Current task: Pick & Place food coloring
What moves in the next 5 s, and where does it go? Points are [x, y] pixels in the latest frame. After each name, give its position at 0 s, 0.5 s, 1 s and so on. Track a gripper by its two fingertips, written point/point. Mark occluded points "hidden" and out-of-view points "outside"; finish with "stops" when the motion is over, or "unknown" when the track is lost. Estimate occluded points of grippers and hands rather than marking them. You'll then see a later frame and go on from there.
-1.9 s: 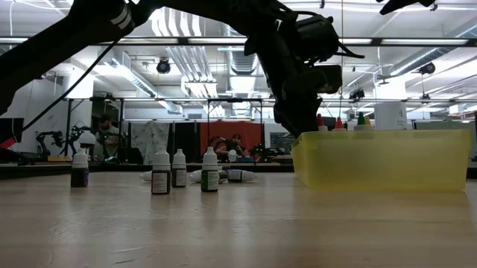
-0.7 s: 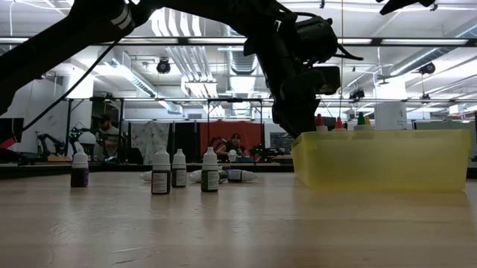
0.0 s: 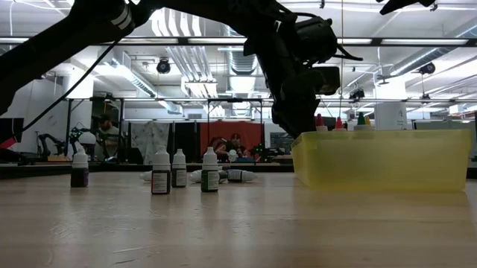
robot's left gripper: [310, 151]/[312, 150] [310, 152]/[312, 150] [310, 152]/[311, 150] [305, 154]/[309, 151] [311, 132]/[315, 127] [301, 58]/[304, 49] [296, 45]/[296, 44] [287, 23]/[287, 23] [264, 1]/[264, 1] [244, 73]/[244, 73] [223, 104]/[223, 104]
robot's right gripper: [377, 3]/[381, 13] [377, 3]/[381, 13] [377, 3]/[381, 14] [377, 3]/[381, 13] [377, 3]/[381, 13] [377, 3]/[380, 13] [377, 3]/[380, 14] [377, 4]/[380, 15] [377, 7]/[380, 17] [375, 9]/[378, 19] [372, 11]/[375, 21]

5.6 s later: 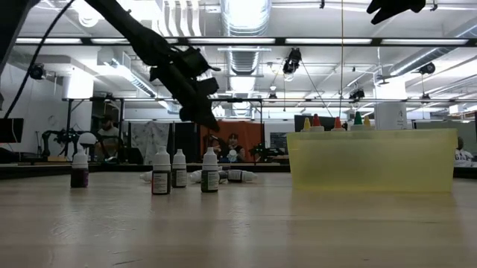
robot's left gripper: [219, 130]/[219, 130] [220, 140]/[222, 140] [220, 156]/[221, 157] [216, 160]/[216, 163] [217, 160]/[217, 162] [217, 170]/[217, 172] [219, 167]/[221, 168] [228, 165]/[230, 167] [225, 163]/[231, 165] [227, 161]/[235, 161] [225, 167]/[233, 168]
robot's right gripper: [368, 14]/[372, 23] [362, 17]/[367, 26] stops

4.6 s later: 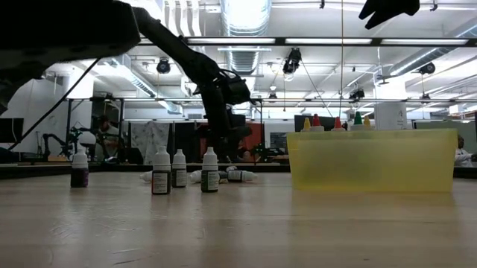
robot's left gripper: [226, 161]/[234, 163] [225, 167]/[233, 168] [227, 169]/[228, 169] [229, 163]/[229, 163] [233, 161]/[233, 161] [251, 129]/[251, 129] [258, 75]/[258, 75] [227, 60]/[227, 60] [217, 52]/[217, 52] stops
robot's right gripper: [361, 20]/[366, 28] [361, 20]/[366, 28] [361, 20]/[366, 28] [361, 20]/[366, 28] [366, 24]/[372, 31] [388, 35]/[393, 42] [376, 38]/[375, 44] [368, 42]/[369, 48] [383, 77]/[397, 78] [401, 118]/[423, 115] [403, 135]/[428, 132]

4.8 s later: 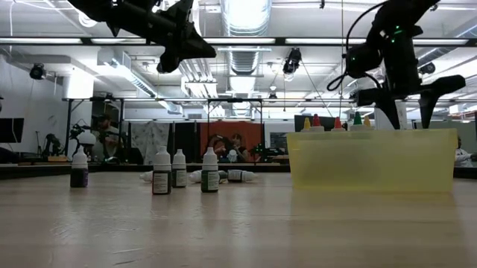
robot's left gripper: [217, 54]/[217, 54] [217, 55]/[217, 55] [215, 58]/[215, 58] [214, 59]/[214, 59] [215, 59]/[215, 59] [215, 59]/[215, 59] [215, 59]/[215, 59] [215, 59]/[215, 59] [214, 59]/[214, 59] [216, 55]/[216, 55] [222, 20]/[222, 20]
robot's right gripper: [401, 133]/[425, 130] [402, 145]/[426, 143] [396, 147]/[420, 148] [414, 154]/[439, 154] [417, 159]/[442, 160] [409, 168]/[432, 171] [410, 174]/[433, 176] [408, 173]/[425, 174] [414, 174]/[419, 175] [397, 165]/[402, 166] [344, 93]/[347, 95]

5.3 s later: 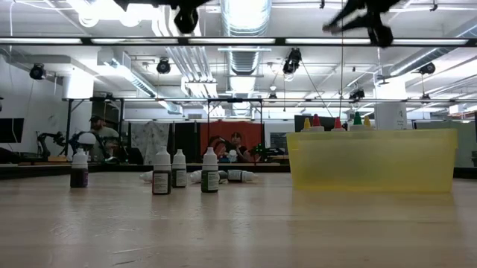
robot's right gripper: [330, 31]/[331, 35] outside outside outside outside outside outside outside outside stops

